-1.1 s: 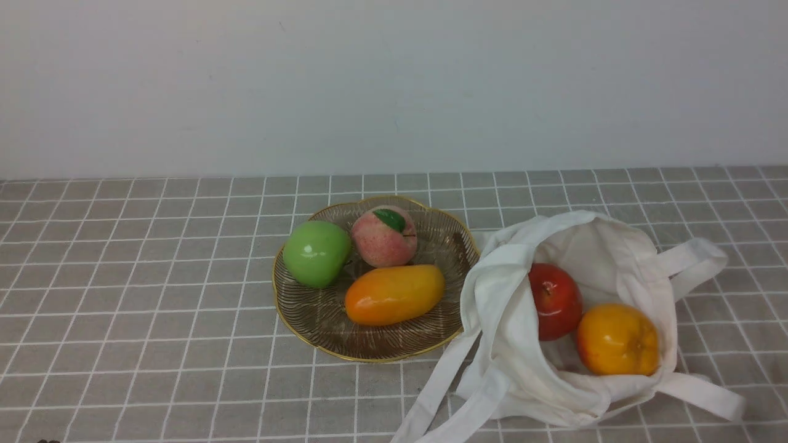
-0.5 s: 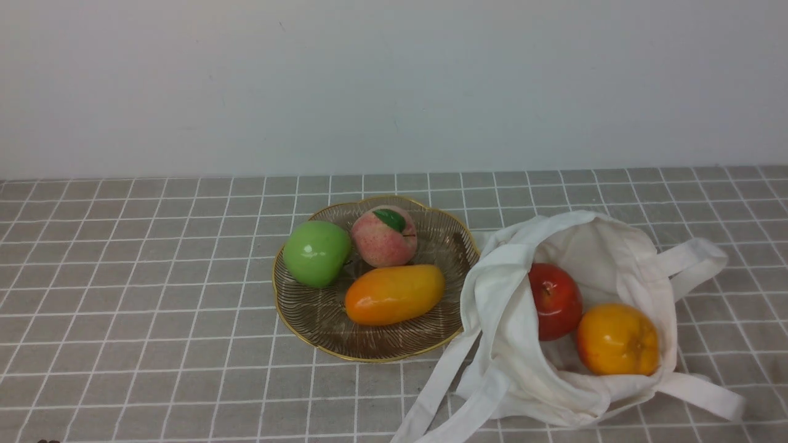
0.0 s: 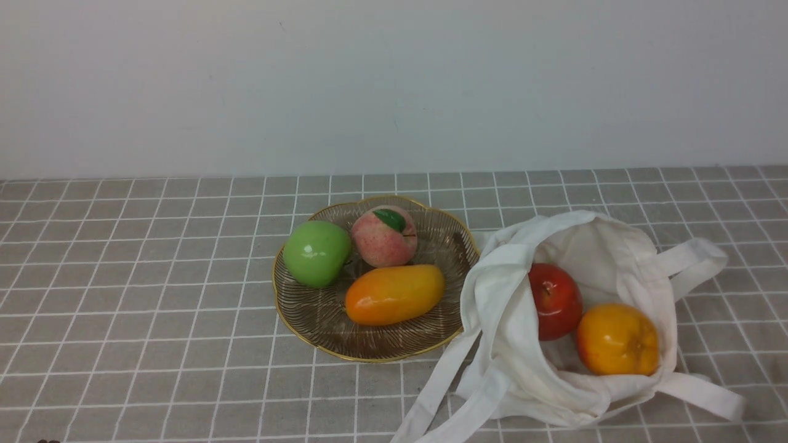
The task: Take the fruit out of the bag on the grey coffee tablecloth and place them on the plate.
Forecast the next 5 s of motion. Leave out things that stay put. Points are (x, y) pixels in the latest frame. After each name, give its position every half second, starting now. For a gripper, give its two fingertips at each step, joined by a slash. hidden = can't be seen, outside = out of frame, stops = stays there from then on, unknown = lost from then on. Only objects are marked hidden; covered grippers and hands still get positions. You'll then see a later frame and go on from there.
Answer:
yellow-orange pear: (618, 341) (618, 341) (618, 341) (618, 341) (618, 341) (617, 342) (610, 336) (563, 308) (485, 268) (407, 227) (404, 233)
red apple: (545, 302) (545, 302) (545, 302) (545, 302) (545, 302) (543, 301) (536, 296) (545, 299) (572, 311) (599, 323) (607, 328)
robot's right gripper: outside outside outside outside (649, 363)/(658, 361) (609, 328)/(662, 315) (582, 339)/(641, 324) (611, 350)/(667, 331) (607, 245)/(670, 232) (388, 238)/(433, 212) (385, 232)/(433, 206)

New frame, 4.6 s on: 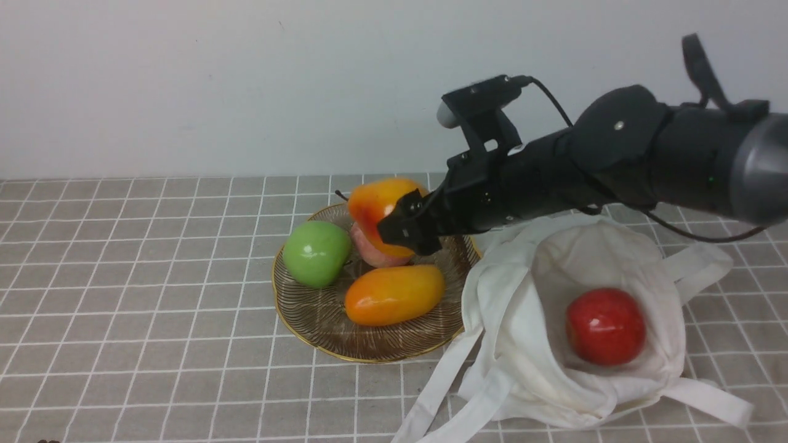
yellow-orange pear: (387, 217) (410, 239) (420, 251) stops
yellow-orange mango: (395, 294) (397, 306) stops
pink peach with leaf: (384, 236) (375, 229) (369, 225) stops
robot's right gripper: (385, 230)/(429, 205) (388, 232)/(435, 204) (471, 145)/(501, 129) (721, 245)/(721, 245) (782, 268)/(782, 268) outside outside outside outside outside outside

